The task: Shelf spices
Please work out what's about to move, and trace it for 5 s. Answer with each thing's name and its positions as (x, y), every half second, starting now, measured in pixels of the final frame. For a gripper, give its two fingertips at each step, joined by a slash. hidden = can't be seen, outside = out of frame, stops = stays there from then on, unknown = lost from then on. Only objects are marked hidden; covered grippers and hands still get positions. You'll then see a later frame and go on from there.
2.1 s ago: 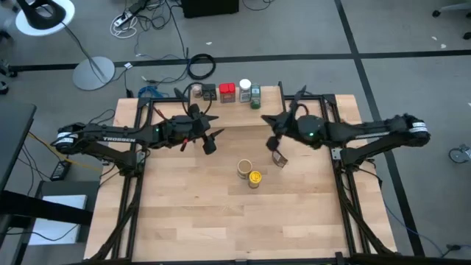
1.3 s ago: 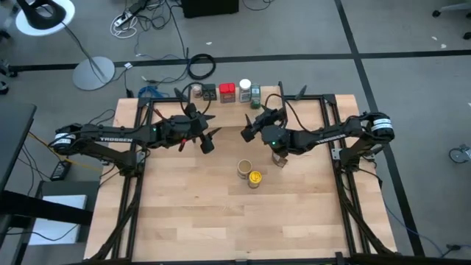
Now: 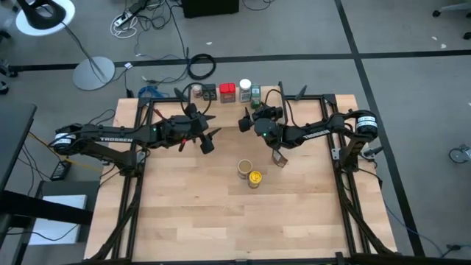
robot's right gripper: (246, 108)/(261, 103) (248, 107)/(258, 103) (246, 111)/(254, 107) (243, 112)/(259, 106) (241, 109)/(257, 104) (243, 108)/(259, 103) (248, 110)/(264, 105) (252, 109)/(268, 104) (256, 107)/(272, 102) (253, 111)/(270, 107) (246, 110)/(262, 105)

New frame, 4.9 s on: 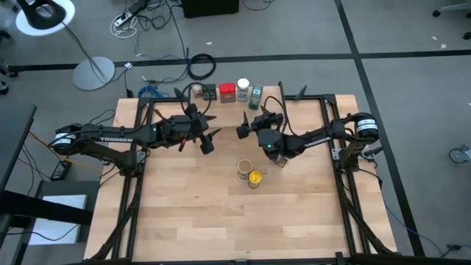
robot's left gripper: (217, 117)/(222, 129) (217, 118)/(222, 129) (217, 118)/(222, 129) (217, 118)/(222, 129) (217, 118)/(222, 129) (218, 116)/(223, 127) (217, 77)/(221, 85) (239, 65)/(239, 65) (246, 70)/(246, 70) (247, 64)/(247, 64) (244, 66)/(244, 66)
robot's right gripper: (245, 111)/(261, 106) (244, 108)/(259, 103) (245, 106)/(260, 101) (247, 105)/(261, 101) (246, 105)/(260, 100) (243, 111)/(256, 106) (245, 120)/(259, 113) (259, 124)/(275, 117) (258, 132)/(274, 125) (258, 132)/(274, 125) (256, 124)/(271, 117)

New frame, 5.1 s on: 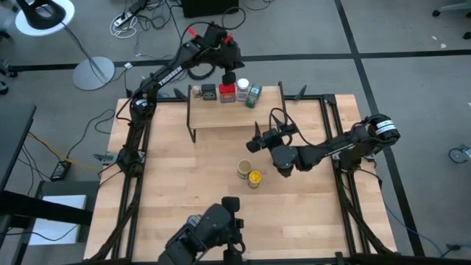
robot's left gripper: (244, 66)/(244, 66) (244, 65)/(244, 65) (246, 66)/(246, 66) (248, 73)/(248, 73) (252, 78)/(252, 78) (252, 82)/(252, 82) (250, 85)/(250, 85) (250, 82)/(250, 82) (246, 83)/(246, 83) (246, 77)/(246, 81) (243, 65)/(244, 72)
robot's right gripper: (256, 122)/(272, 115) (252, 120)/(266, 111) (249, 116)/(262, 107) stops

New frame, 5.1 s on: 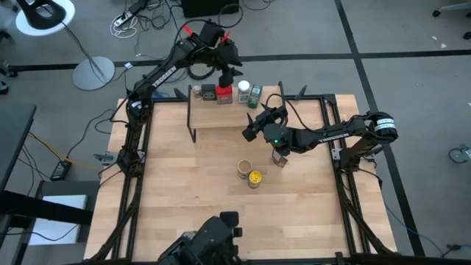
white-capped spice jar: (244, 92) (244, 92) (243, 92) (243, 92) (242, 93) (242, 94) (240, 96) (237, 100) stops
robot's left gripper: (242, 66)/(243, 74) (241, 73)/(241, 87) (241, 81)/(241, 94) (244, 82)/(244, 95) (245, 86)/(245, 94) (243, 87)/(244, 95) (242, 91)/(242, 99) (237, 93)/(238, 101) (239, 93)/(239, 105) (241, 87)/(241, 100) (252, 73)/(253, 83)

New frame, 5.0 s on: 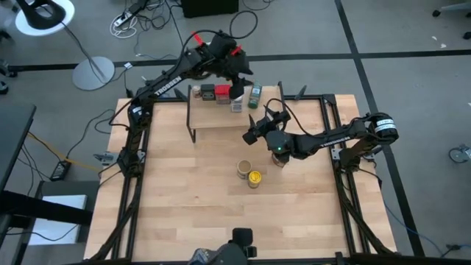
robot's left gripper: (252, 73)/(253, 83) (247, 70)/(247, 70) (245, 50)/(245, 51) (230, 28)/(232, 31) stops
robot's right gripper: (251, 114)/(264, 105) (256, 116)/(261, 113) (250, 120)/(258, 115) (247, 116)/(263, 108) (247, 110)/(264, 103) (246, 108)/(263, 101) (248, 104)/(264, 99) (249, 104)/(264, 99) (250, 103)/(262, 100) (251, 103)/(262, 100) (248, 107)/(261, 102)

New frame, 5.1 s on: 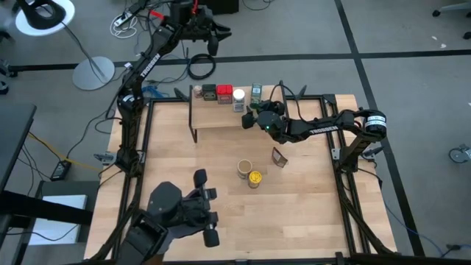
robot's left gripper: (230, 30)/(231, 34) (230, 32)/(232, 36) (230, 32)/(232, 36) (230, 32)/(232, 36) (230, 35)/(231, 39) (231, 44)/(232, 48) (231, 44)/(232, 48) (231, 44)/(232, 48) (231, 45)/(232, 48) (233, 46)/(234, 49) (236, 48)/(237, 52)
robot's right gripper: (247, 107)/(262, 102) (249, 104)/(262, 100) (249, 103)/(261, 100) (250, 104)/(259, 101) (248, 106)/(258, 102) (248, 106)/(257, 103) (248, 108)/(256, 105) (248, 111)/(257, 107) (249, 113)/(258, 110) (251, 116)/(260, 113) (252, 116)/(262, 113)

